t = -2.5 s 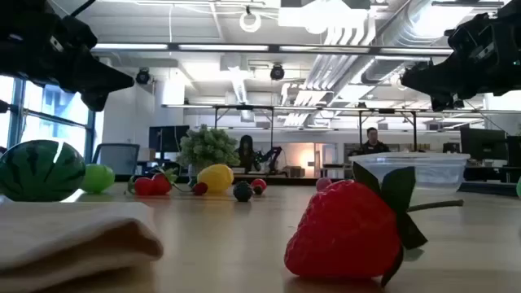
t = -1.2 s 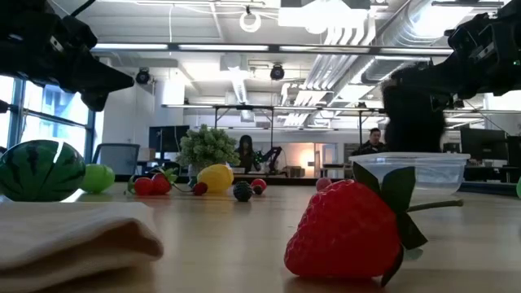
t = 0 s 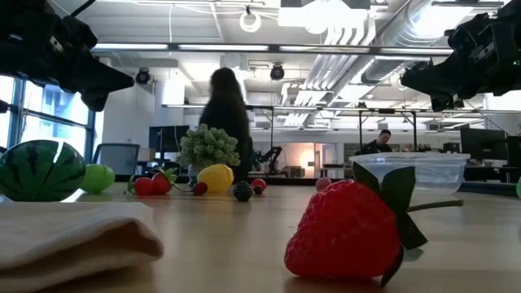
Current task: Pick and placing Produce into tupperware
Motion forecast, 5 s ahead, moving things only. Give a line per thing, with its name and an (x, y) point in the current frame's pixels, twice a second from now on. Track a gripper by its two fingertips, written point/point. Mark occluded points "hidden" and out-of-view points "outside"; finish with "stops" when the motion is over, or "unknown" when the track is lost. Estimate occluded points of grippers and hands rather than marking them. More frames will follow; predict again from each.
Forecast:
robot's left gripper: (133, 83)/(132, 82) (133, 83)/(132, 82) (133, 83)/(132, 82) (133, 83)/(132, 82) (133, 83)/(132, 82) (133, 83)/(132, 82) (136, 44)/(135, 43) (128, 1)/outside (154, 13)/(154, 12) (193, 75)/(193, 74) (186, 83)/(186, 82)
robot's right gripper: (402, 82)/(402, 82) (402, 82)/(402, 82) (402, 82)/(402, 82) (402, 82)/(402, 82) (402, 82)/(402, 82) (401, 82)/(401, 82) (402, 50)/(402, 50) outside (374, 82)/(374, 82) (382, 142)/(382, 142) (387, 169)/(387, 169)

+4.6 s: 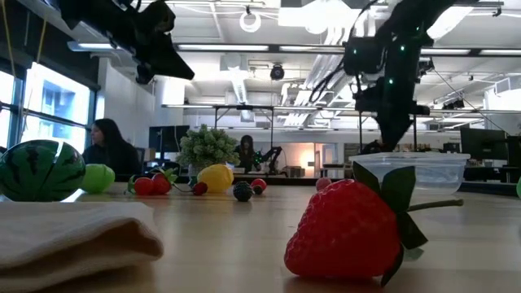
clear plastic container: (409, 173) (406, 173) (404, 173) (399, 172) (371, 169) (344, 167) (322, 168) (313, 169) stops
toy blackberry: (243, 191) (243, 191) (243, 191) (243, 191) (243, 191) (243, 191) (239, 191) (233, 191) stops
robot's left gripper: (193, 77)/(193, 76) (185, 84)/(186, 83) (184, 85)/(184, 84) (181, 88)/(182, 87) (181, 88)/(181, 87) (179, 89)/(179, 89) (179, 89)/(179, 89) (179, 89)/(179, 89) (177, 92)/(177, 91) (176, 91)/(176, 90) (167, 73)/(167, 72)
robot's right gripper: (386, 151)/(386, 151) (384, 169)/(384, 169) (405, 168)/(405, 168) (389, 148)/(389, 148) (342, 192)/(342, 192) (278, 184)/(278, 184) (263, 175)/(263, 175) (257, 172)/(257, 172) (267, 155)/(267, 155) (314, 75)/(314, 75) (381, 35)/(381, 35)

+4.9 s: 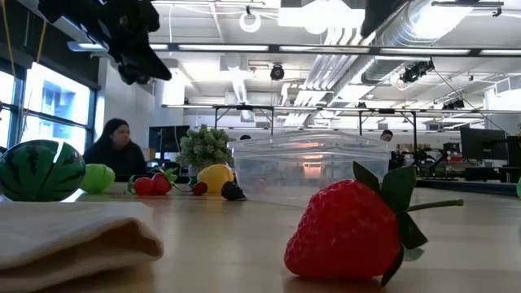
robot's left gripper: (170, 76)/(170, 75) (156, 65)/(156, 64) (150, 64)/(150, 63) (140, 53)/(139, 52) (127, 47)/(125, 46) stops
robot's right gripper: (365, 38)/(365, 38) (433, 5)/(433, 5) (505, 66)/(505, 66) (421, 55)/(421, 55) outside (417, 8)/(417, 8) (413, 5)/(413, 5) outside outside outside outside

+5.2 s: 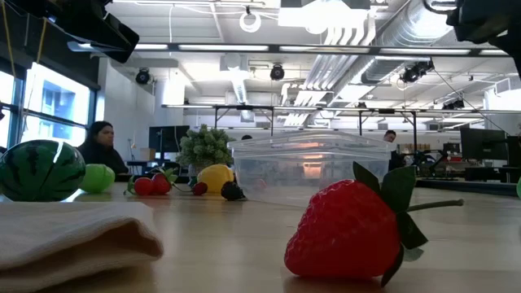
green toy fruit: (519, 188) (519, 188) (519, 188) hidden hidden hidden hidden hidden hidden (316, 68) (314, 151)
robot's right gripper: outside outside outside outside outside outside outside (515, 203)/outside (389, 79)/(409, 85) (295, 78)/(312, 82) (297, 158)/(313, 162)

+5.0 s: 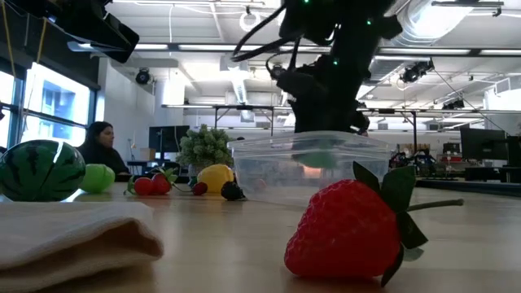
green toy fruit: (314, 151) (322, 161) (317, 159) (314, 158) (317, 163) (321, 171) (325, 178) stops
robot's right gripper: (297, 158)/(313, 162) (302, 166)/(315, 168) (299, 164)/(302, 165) (306, 166)/(298, 163) (311, 185)/(302, 178) (304, 185)/(298, 179) (302, 142)/(300, 142) (405, 84)/(423, 98) outside outside outside

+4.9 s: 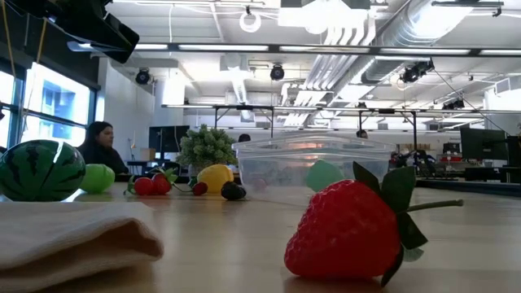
red toy tomato: hidden hidden hidden hidden hidden hidden hidden hidden (481, 167) (480, 172) (479, 181)
robot's right gripper: outside outside outside outside outside outside outside outside (473, 161)/(493, 161) (472, 164)/(490, 162) (473, 181)/(489, 177)

